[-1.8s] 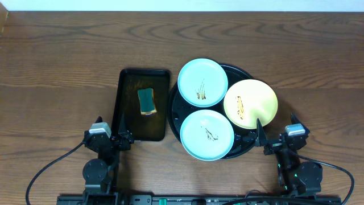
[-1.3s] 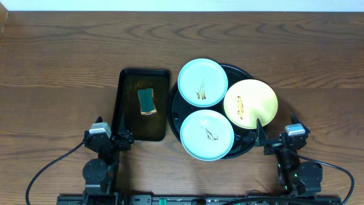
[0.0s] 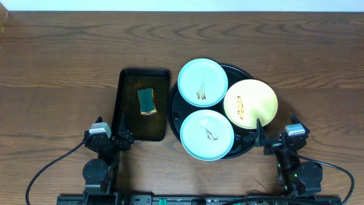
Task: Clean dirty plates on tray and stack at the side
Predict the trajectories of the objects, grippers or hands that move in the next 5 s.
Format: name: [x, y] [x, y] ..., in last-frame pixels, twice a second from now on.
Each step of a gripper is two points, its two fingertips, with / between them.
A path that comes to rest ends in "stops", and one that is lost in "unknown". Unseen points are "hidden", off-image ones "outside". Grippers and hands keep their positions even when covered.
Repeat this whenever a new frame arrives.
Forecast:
robot's left gripper: [101, 118]/[123, 116] [101, 118]/[123, 116] [102, 120]/[124, 117] [103, 112]/[126, 109] [111, 97]/[133, 94] [128, 90]/[147, 89] [139, 102]/[154, 102] [145, 102]/[148, 102] [146, 102]/[147, 102] [143, 99]/[145, 99] [143, 99]/[145, 99]
robot's right gripper: [258, 119]/[289, 114] [258, 119]/[288, 115] [258, 118]/[287, 116] [259, 109]/[289, 108] [261, 104]/[291, 102] [261, 104]/[292, 102] [261, 104]/[292, 102] [261, 104]/[292, 102] [264, 105]/[295, 105] [275, 100]/[299, 104] [268, 106]/[279, 108]

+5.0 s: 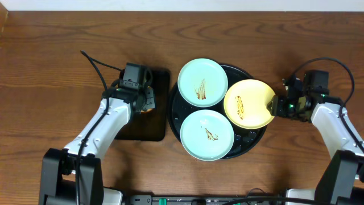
green and orange sponge: [145, 100] [145, 100] [145, 100] [145, 98] [143, 87] [138, 74] [140, 76] [145, 88] [163, 98] [199, 107] [236, 115]
yellow plate: [251, 104] [251, 104] [250, 107] [249, 111] stops
robot's left gripper: [143, 99]/[145, 99] [143, 99]/[144, 99] [143, 100]/[144, 100] [144, 98]/[145, 98] [139, 84]/[140, 84] [135, 73]/[136, 73] [137, 83]/[139, 83] [143, 97]/[145, 97] [156, 94]/[157, 94] [200, 86]/[201, 86] [243, 113]/[244, 114]
robot's right gripper: [268, 106]/[279, 108] [268, 108]/[278, 110] [271, 111]/[275, 112] stops

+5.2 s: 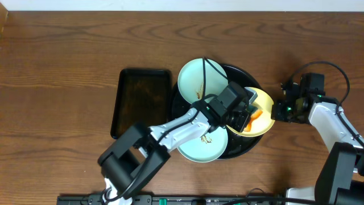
green and orange sponge: [251, 118] [246, 114] [234, 102] [236, 99] [228, 96] [221, 93] [177, 91] [146, 93] stops
yellow plate: [249, 112] [249, 110] [248, 112] [247, 113] [247, 114] [247, 114] [247, 114] [246, 114] [246, 108] [249, 100] [251, 92]
robot's left gripper: [249, 118]/[250, 118] [247, 119]/[248, 119] [232, 101]/[234, 102] [243, 104]/[245, 105] [233, 106]/[234, 106] [230, 99]/[231, 99] [169, 88]/[170, 88] [140, 92]/[141, 92] stops
robot's right gripper: [273, 112]/[273, 112] [273, 113]/[273, 113] [272, 115]/[272, 115] [272, 115]/[272, 115] [272, 115]/[272, 115] [269, 115]/[275, 116] [267, 112]/[276, 114] [269, 112]/[269, 112] [283, 103]/[283, 103] [285, 90]/[285, 90] [271, 84]/[271, 84]

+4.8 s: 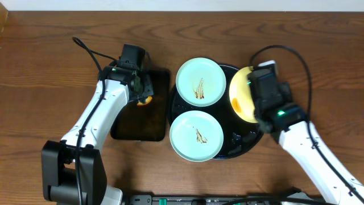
yellow plate: [251, 95] [250, 89] [249, 85] [251, 86] [278, 85] [316, 92] [319, 98] [309, 101] stops
robot's right gripper: [275, 86]/[275, 86] [271, 82]/[271, 82] [263, 75]/[263, 75] [264, 77]/[264, 77] [308, 85]/[308, 85] [347, 107]/[347, 107] [341, 114]/[341, 114] [319, 97]/[333, 109] [253, 108]/[267, 111] [219, 128]/[230, 128] [220, 131]/[220, 131]

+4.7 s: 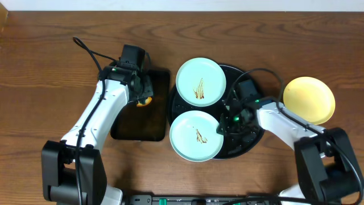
green and orange sponge: [143, 94] [144, 95] [178, 95] [217, 113] [226, 122] [232, 127] [231, 125] [215, 112] [189, 107] [144, 96] [142, 97]
light blue plate: [197, 136] [200, 132] [223, 120] [224, 123] [224, 123] [225, 124] [225, 124] [224, 123] [224, 123] [223, 124] [226, 123]
light blue plate: [201, 82] [201, 82] [205, 75] stops
robot's left gripper: [140, 93]/[141, 93] [142, 93]/[143, 93] [181, 94]/[182, 94] [219, 116]/[220, 116] [232, 126]/[233, 126] [234, 128]/[235, 128] [229, 122]/[230, 122] [212, 110]/[213, 110] [183, 104]/[184, 104] [141, 94]/[142, 94] [138, 95]/[139, 95]
robot's right gripper: [218, 131]/[222, 132] [225, 130]/[225, 130] [250, 120]/[250, 120] [250, 124]/[250, 124] [250, 125]/[250, 125] [250, 125]/[250, 125] [251, 126]/[251, 126] [249, 127]/[252, 128] [245, 125]/[250, 126] [246, 126]/[246, 126] [257, 116]/[257, 116]

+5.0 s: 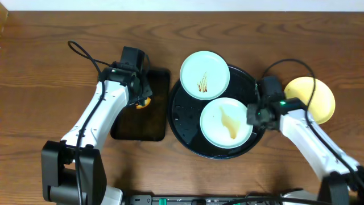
light blue plate: [226, 123] [228, 122] [228, 122] [225, 120] [236, 109] [248, 103] [253, 105] [253, 104] [253, 104] [251, 106] [250, 107]
robot's right gripper: [257, 116]/[257, 116] [255, 109]/[263, 109] [252, 116]/[258, 117] [247, 119]/[247, 119] [259, 111]/[259, 111] [281, 91]/[281, 91] [266, 86]/[266, 86] [278, 94]/[288, 95] [276, 106]/[286, 109] [274, 112]/[276, 112] [276, 110]/[276, 110]

